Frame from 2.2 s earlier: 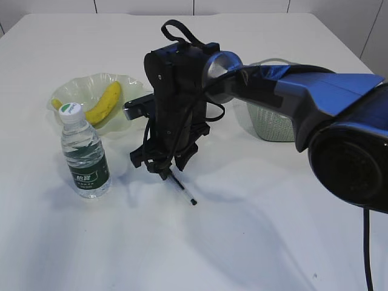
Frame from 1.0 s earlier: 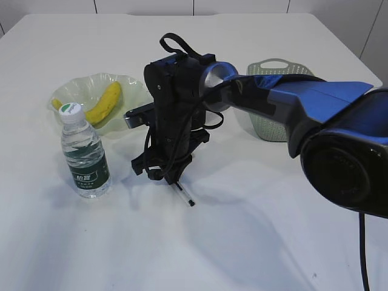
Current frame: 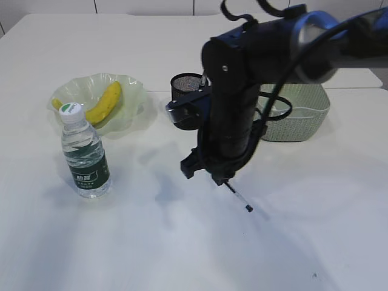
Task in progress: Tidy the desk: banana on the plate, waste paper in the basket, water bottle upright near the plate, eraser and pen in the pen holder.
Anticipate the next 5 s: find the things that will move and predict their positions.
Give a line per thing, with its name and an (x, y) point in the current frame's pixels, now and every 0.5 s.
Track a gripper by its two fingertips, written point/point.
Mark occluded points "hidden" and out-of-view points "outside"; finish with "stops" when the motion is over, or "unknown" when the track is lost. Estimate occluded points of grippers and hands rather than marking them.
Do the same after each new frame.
black and clear pen: (222, 179) (213, 132) (213, 79) (200, 53) (187, 45) (187, 46) (187, 64) (185, 87) (184, 90) (183, 92) (183, 93)
robot's right gripper: (221, 178)/(223, 177) (211, 135)/(213, 133) (212, 82)/(215, 81) (197, 56)/(199, 55) (184, 49)/(186, 48) (187, 50)/(189, 49) (184, 57)/(186, 56) (182, 57)/(188, 55) (187, 59)/(194, 57) (212, 49)/(220, 47) (239, 71)/(247, 69)

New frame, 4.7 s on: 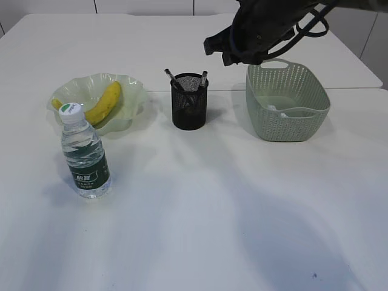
robot's right gripper: (225, 61)/(233, 60) (248, 67)/(259, 64) (257, 73)/(270, 68) (290, 78)/(304, 75) (322, 115)/(338, 112) (356, 96)/(373, 93) outside outside outside outside outside

